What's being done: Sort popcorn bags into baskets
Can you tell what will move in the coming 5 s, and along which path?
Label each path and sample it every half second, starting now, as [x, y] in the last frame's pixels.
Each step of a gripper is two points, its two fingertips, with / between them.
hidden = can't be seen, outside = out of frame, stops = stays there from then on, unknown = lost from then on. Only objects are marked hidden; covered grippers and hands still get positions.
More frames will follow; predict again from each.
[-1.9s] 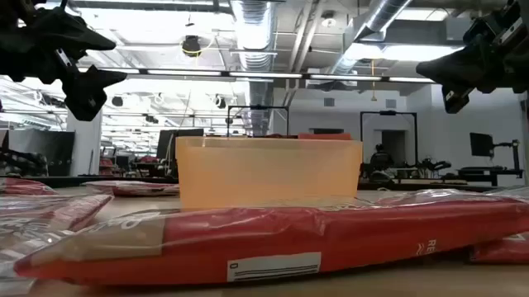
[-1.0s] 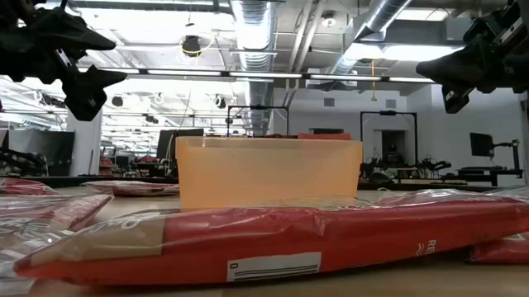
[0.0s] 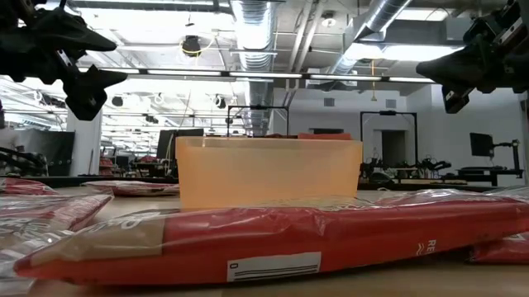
red popcorn bag: [137, 188] [137, 188] [137, 188] [137, 188] [137, 188] [137, 188] [137, 188] [137, 188] [145, 187] [154, 167] [152, 123]
robot's left gripper: [129, 74]/[117, 49] [139, 85]/[138, 62] [146, 40]/[146, 15] outside outside [87, 69]/[115, 60] [86, 149]/[121, 135] [96, 192]/[127, 172] [100, 198]/[101, 198] [137, 139]/[137, 139] [147, 99]/[147, 99]
robot's right gripper: [420, 71]/[418, 75] [420, 71]/[418, 74] [420, 71]/[418, 74] [420, 38]/[418, 43] [420, 22]/[417, 32] [392, 45]/[396, 68] [376, 88]/[385, 105] [376, 90]/[385, 107] [376, 91]/[384, 106] [372, 82]/[378, 95] [368, 75]/[373, 87]

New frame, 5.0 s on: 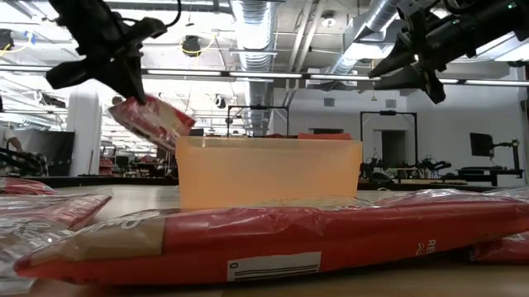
red popcorn bag: [152, 123] [171, 81] [207, 44] [258, 87] [272, 106] [273, 114] [264, 138] [257, 154] hidden hidden hidden
translucent orange basket: [269, 175] [269, 175] [269, 175] [269, 175] [269, 175] [267, 175] [253, 175] [246, 175] stops
robot's left gripper: [147, 99]/[147, 99] [167, 60]/[167, 60] [205, 31]/[205, 31] [256, 65]/[256, 65] [272, 89]/[272, 89] [271, 95]/[271, 95] [268, 113]/[268, 113] [261, 124]/[260, 123] [256, 116]/[253, 108] [209, 98]/[219, 91] [174, 166]/[197, 156]
robot's right gripper: [368, 75]/[373, 87] [374, 60]/[378, 69] [380, 74]/[385, 82] [384, 82]/[389, 89] [384, 82]/[389, 89] [384, 82]/[389, 90] [384, 83]/[389, 90] [385, 84]/[390, 91] [385, 85]/[390, 91] [389, 93]/[395, 99] [381, 107]/[394, 118]

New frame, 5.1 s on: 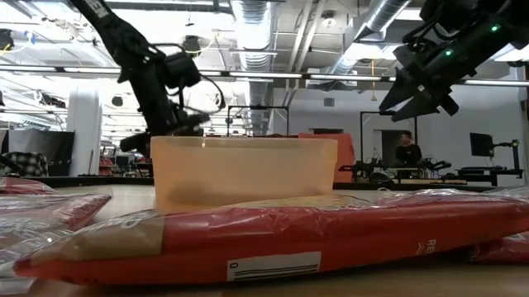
red popcorn bag: hidden hidden hidden hidden hidden hidden hidden [213, 132] [193, 168] hidden hidden
robot's left gripper: [170, 173]/[195, 164] [200, 201]/[220, 190] [215, 168]/[223, 162] [176, 171]/[204, 159] [203, 197]/[227, 182] [210, 194]/[211, 194] [218, 166]/[218, 166] [215, 104]/[215, 104] [204, 75]/[204, 75] [163, 139]/[178, 134] [175, 193]/[193, 189]
robot's right gripper: [379, 109]/[392, 119] [377, 111]/[391, 121] [377, 111]/[391, 121] [371, 115]/[384, 125] [367, 117]/[381, 127] [366, 114]/[378, 124] [337, 98]/[343, 101] [353, 89]/[358, 92] [356, 90]/[361, 93] [347, 120]/[356, 124] [347, 127]/[357, 131]

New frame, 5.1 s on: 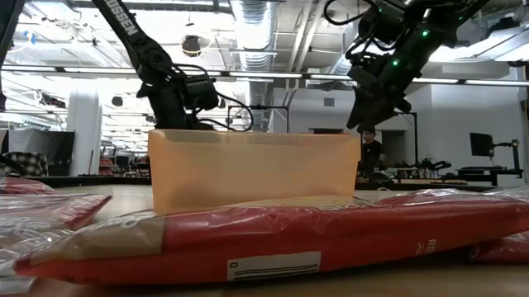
red popcorn bag: hidden hidden hidden [246, 90] [252, 157] hidden hidden hidden hidden hidden hidden
robot's left gripper: [175, 198]/[191, 195] [178, 188]/[178, 188] [207, 111]/[207, 111] [235, 87]/[235, 87] [239, 139]/[239, 139] [241, 147]/[244, 145] [239, 112]/[256, 103] [226, 153]/[243, 140] [214, 167]/[233, 155] [214, 182]/[233, 172] [232, 192]/[250, 178]
robot's right gripper: [347, 127]/[357, 131] [347, 127]/[357, 131] [348, 127]/[357, 130] [351, 127]/[360, 130] [352, 128]/[361, 130] [353, 129]/[362, 131] [333, 115]/[345, 122] [323, 169]/[332, 172] [293, 186]/[298, 187] [296, 155]/[301, 156] [298, 191]/[303, 191]

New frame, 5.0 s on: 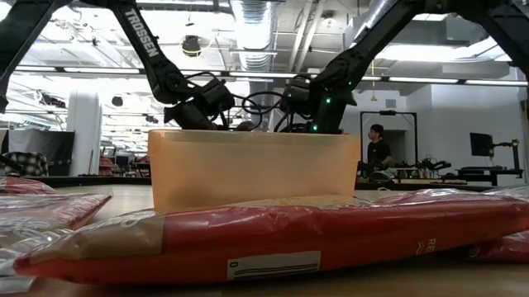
robot's left gripper: [232, 192]/[250, 178] [235, 190]/[252, 177] [241, 187]/[245, 184] [254, 169]/[254, 169] [271, 119]/[271, 118] [236, 154]/[246, 147] [235, 188]/[253, 175] [241, 189]/[250, 183] [249, 173]/[249, 173] [254, 97]/[254, 97] [231, 57]/[231, 57]
robot's right gripper: [298, 191]/[303, 191] [272, 178]/[276, 180] [272, 176]/[276, 178] [295, 125]/[298, 128] [331, 87]/[334, 90] [322, 153]/[327, 155] [295, 185]/[300, 186] [287, 181]/[291, 183] [302, 129]/[306, 131] [345, 78]/[348, 79] [357, 74]/[360, 76]

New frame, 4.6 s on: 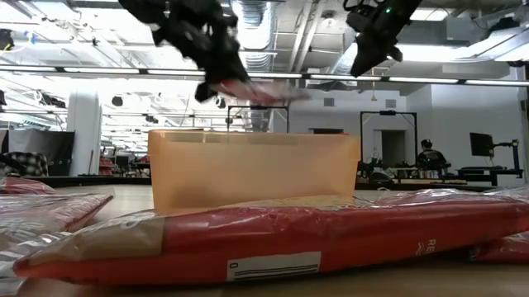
red popcorn bag: [260, 92] [256, 107] [253, 122] hidden hidden hidden hidden hidden hidden hidden hidden
red popcorn bag: [13, 188] [13, 188] [13, 188] [13, 188] [13, 188] [13, 188] [13, 190] [17, 193] [46, 175] [74, 175] [84, 186]
robot's left gripper: [249, 79]/[249, 79] [232, 67]/[232, 67] [243, 98]/[243, 98] [244, 99]/[242, 90] [121, 85]/[106, 64] [37, 149]/outside [38, 191]/outside outside [59, 149]/[59, 149] [135, 97]/[135, 97] [134, 130]/[133, 128]

